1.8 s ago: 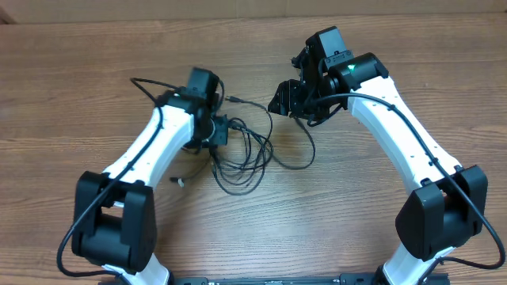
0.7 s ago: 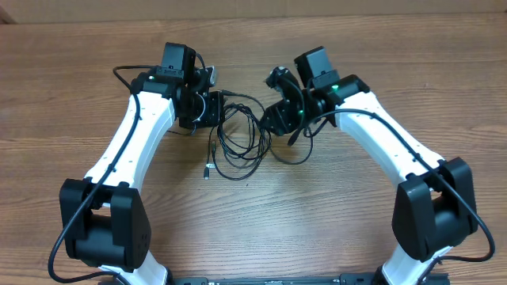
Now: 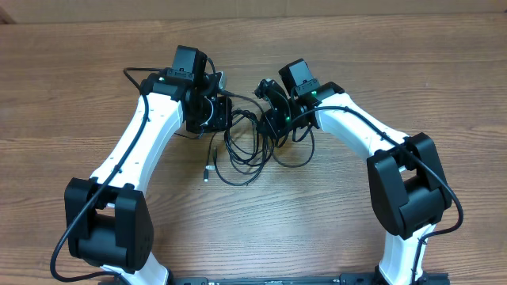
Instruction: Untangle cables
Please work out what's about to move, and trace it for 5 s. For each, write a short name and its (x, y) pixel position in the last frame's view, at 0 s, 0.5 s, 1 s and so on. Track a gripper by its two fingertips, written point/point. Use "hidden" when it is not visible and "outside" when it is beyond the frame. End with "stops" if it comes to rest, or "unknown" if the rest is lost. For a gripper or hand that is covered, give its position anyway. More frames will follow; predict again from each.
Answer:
tangled black cables: (249, 142) (247, 138) (247, 132) (246, 126) (248, 96) (254, 102) (259, 108) (262, 108) (273, 117) (283, 131) (286, 135)
robot's left gripper: (230, 124)/(230, 124) (219, 117)/(219, 117) (215, 113)/(216, 113) (228, 92)/(228, 92) (247, 76)/(247, 76) (250, 76)/(251, 76) (250, 67)/(250, 67) (250, 67)/(250, 67) (237, 63)/(239, 63) (204, 90)/(224, 86) (245, 101)/(258, 102)
robot's right gripper: (260, 129)/(263, 127) (275, 135)/(275, 135) (321, 118)/(321, 118) (315, 123)/(324, 125) (301, 92)/(320, 89) (289, 87)/(303, 90) (261, 77)/(275, 87) (250, 80)/(262, 89) (266, 104)/(266, 104) (276, 113)/(276, 113) (282, 127)/(282, 127)

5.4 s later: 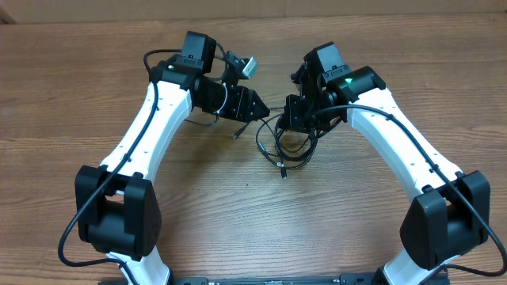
tangled black cables: (290, 138) (279, 128) (269, 142) (274, 145) (276, 146) (276, 146) (276, 146) (275, 146) (266, 139) (244, 104) (238, 93)
robot's left gripper: (258, 112)/(269, 113) (217, 116)/(232, 113) (198, 116)/(214, 113) (263, 107)/(281, 113) (271, 126)/(285, 131) (269, 133)/(283, 136) (270, 143)/(282, 145) (274, 145)/(279, 147) (267, 129)/(268, 129) (245, 88)/(245, 88) (246, 83)/(246, 83)
robot's right gripper: (283, 126)/(283, 126) (272, 111)/(272, 111) (248, 108)/(278, 124) (325, 92)/(354, 116) (329, 94)/(359, 117) (329, 95)/(359, 116) (329, 97)/(360, 118) (329, 97)/(360, 118) (322, 90)/(349, 107) (300, 74)/(320, 88) (261, 94)/(287, 105)

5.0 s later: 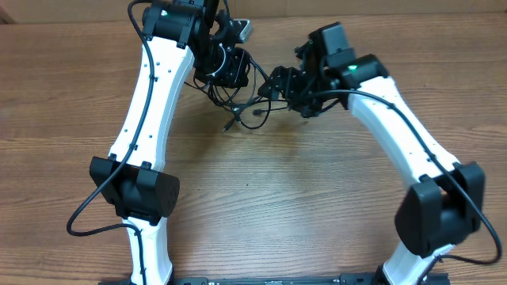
tangled black cables: (238, 93) (249, 100) (280, 133) (280, 133) (280, 133) (280, 133) (275, 123) (263, 106) (252, 101) (266, 103) (273, 107)
robot's left gripper: (246, 83)/(246, 83) (246, 80)/(246, 80) (169, 50)/(169, 50) (210, 78)/(226, 78) (259, 126)/(273, 143) (263, 137)/(273, 155) (260, 136)/(260, 136) (256, 86)/(256, 86) (250, 82)/(250, 82) (247, 54)/(247, 54) (192, 36)/(192, 36)
robot's right gripper: (261, 94)/(287, 105) (277, 108)/(297, 118) (317, 121)/(317, 121) (316, 104)/(336, 114) (323, 104)/(351, 116) (322, 104)/(351, 116) (314, 97)/(342, 109) (282, 84)/(299, 96) (259, 95)/(280, 109) (285, 115)/(296, 123) (292, 118)/(303, 125)

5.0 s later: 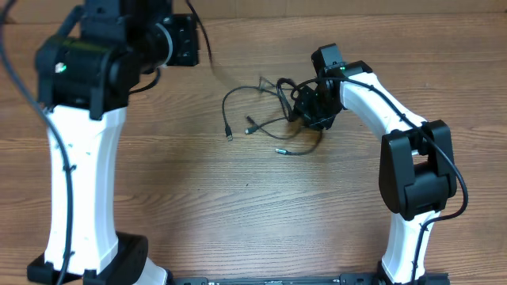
tangled black cables: (273, 107) (268, 113) (265, 115) (265, 115) (266, 115) (267, 115) (267, 115) (263, 104) (254, 81) (251, 83) (252, 90)
robot's left gripper: (192, 36)/(192, 36) (192, 70)/(192, 69) (237, 102)/(240, 102) (246, 100)/(253, 101) (245, 112)/(251, 113) (243, 106)/(251, 108) (247, 109)/(255, 112) (252, 114)/(252, 114) (244, 47)/(244, 47) (240, 57)/(240, 57) (253, 59)/(253, 59)
robot's right gripper: (292, 118)/(303, 125) (292, 103)/(305, 109) (314, 88)/(332, 97) (315, 89)/(335, 98) (315, 89)/(336, 98) (315, 88)/(336, 97) (316, 91)/(337, 100) (316, 90)/(337, 98) (286, 73)/(303, 80) (255, 68)/(273, 75) (254, 74)/(257, 75)

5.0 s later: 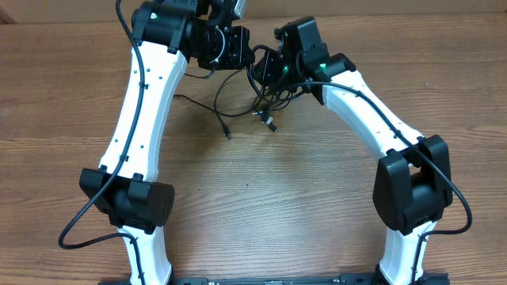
tangled black cables: (252, 90) (260, 63) (189, 107) (260, 89) (234, 73) (236, 74) (233, 74) (234, 80) (231, 85) (227, 90) (235, 94)
robot's left gripper: (253, 59)/(253, 59) (199, 67)/(199, 67) (168, 61)/(169, 61) (228, 23)/(228, 23) outside outside outside outside outside outside (100, 22)/(101, 22)
robot's right gripper: (254, 74)/(257, 75) (326, 19)/(326, 19) (417, 41)/(417, 41) (327, 56)/(338, 68) (274, 83)/(290, 86) (248, 101)/(257, 95) (236, 100)/(244, 95) (237, 98)/(252, 99) (227, 91)/(238, 92) (223, 109)/(223, 109) (296, 71)/(296, 71)

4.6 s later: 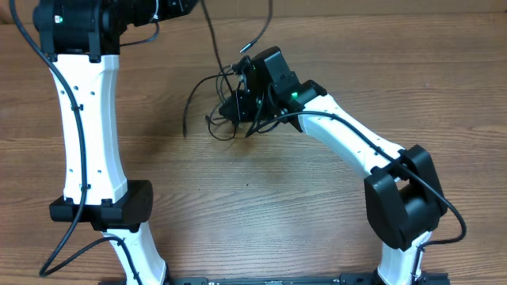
tangled black cables: (226, 91) (237, 95) (242, 99) (242, 104) (242, 105) (241, 104) (240, 104) (235, 98) (216, 77) (216, 82) (217, 87)
robot's left gripper: outside (96, 35)/(96, 35) (133, 59)/(143, 57) (182, 80)/(202, 80) (200, 109)/(219, 110) (189, 97)/(207, 99) (189, 105)/(202, 106) (199, 112)/(200, 112) (200, 48)/(200, 48) (205, 64)/(205, 64) (205, 66)/(205, 66)
robot's right gripper: (224, 114)/(224, 114) (307, 66)/(307, 66) (311, 51)/(311, 51) (336, 64)/(341, 65) (331, 72)/(337, 74) (330, 72)/(336, 74) (329, 74)/(337, 76) (329, 75)/(337, 77) (272, 84)/(290, 80) (217, 91)/(236, 83) (215, 89)/(221, 87)

